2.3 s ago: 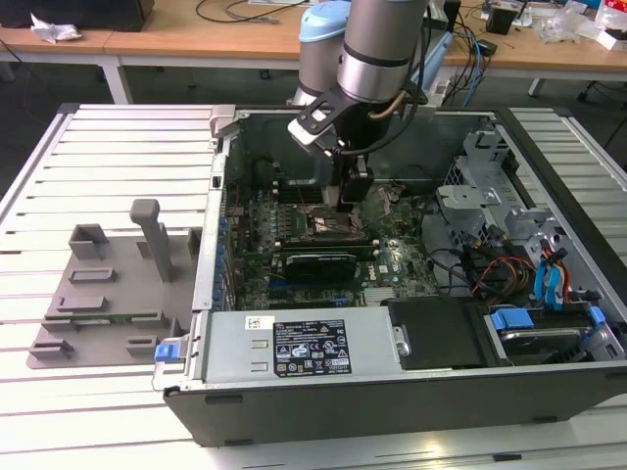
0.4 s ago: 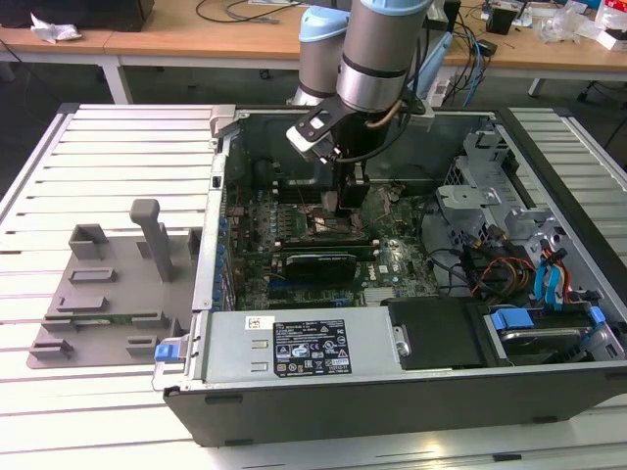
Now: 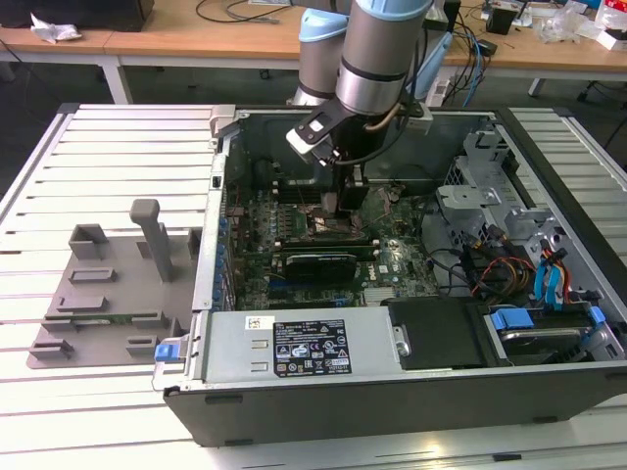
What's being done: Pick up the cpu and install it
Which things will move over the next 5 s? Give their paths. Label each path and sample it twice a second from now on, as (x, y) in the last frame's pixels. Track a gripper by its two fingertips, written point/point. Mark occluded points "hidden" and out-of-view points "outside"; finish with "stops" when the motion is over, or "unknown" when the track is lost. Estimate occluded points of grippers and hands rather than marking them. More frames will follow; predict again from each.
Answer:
square silver CPU: (334, 203) (333, 205) (332, 209) (332, 212) (332, 214) stops
gripper: (340, 221)/(336, 200) (339, 224)/(335, 202) (337, 227)/(333, 206) (337, 229)/(333, 208) (336, 231)/(333, 210) (336, 233)/(333, 212) (335, 234)/(332, 213) stops

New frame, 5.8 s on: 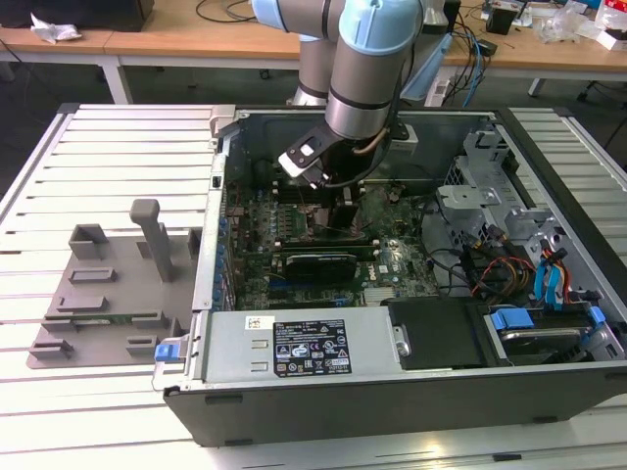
gripper: (332, 237)/(329, 213) (332, 236)/(329, 212) (334, 236)/(330, 212) (335, 238)/(331, 213) (336, 233)/(332, 209) (337, 228)/(332, 203) (336, 218)/(333, 202) (335, 206)/(335, 204) (336, 202)/(336, 202) (336, 197)/(336, 197) (338, 186)/(338, 186)

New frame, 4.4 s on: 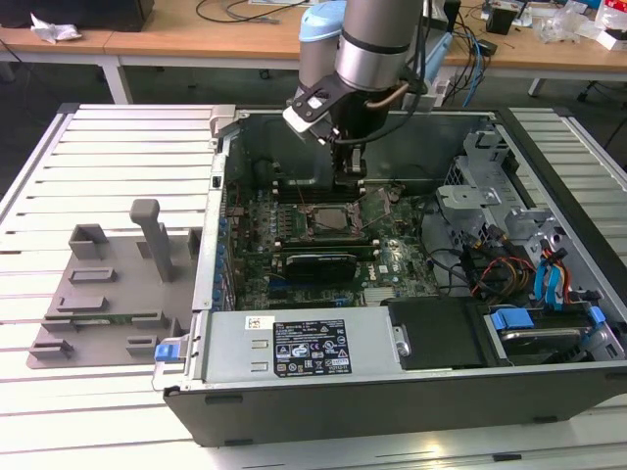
gripper: (336, 199)/(336, 199) (337, 189)/(337, 189) (339, 176)/(339, 176) (339, 176)/(339, 176) (347, 176)/(346, 176) (361, 175)/(361, 175) (377, 175)/(377, 175) (389, 175)/(389, 174) (404, 174)/(404, 174) (420, 174)/(420, 173) (438, 173)/(438, 173)

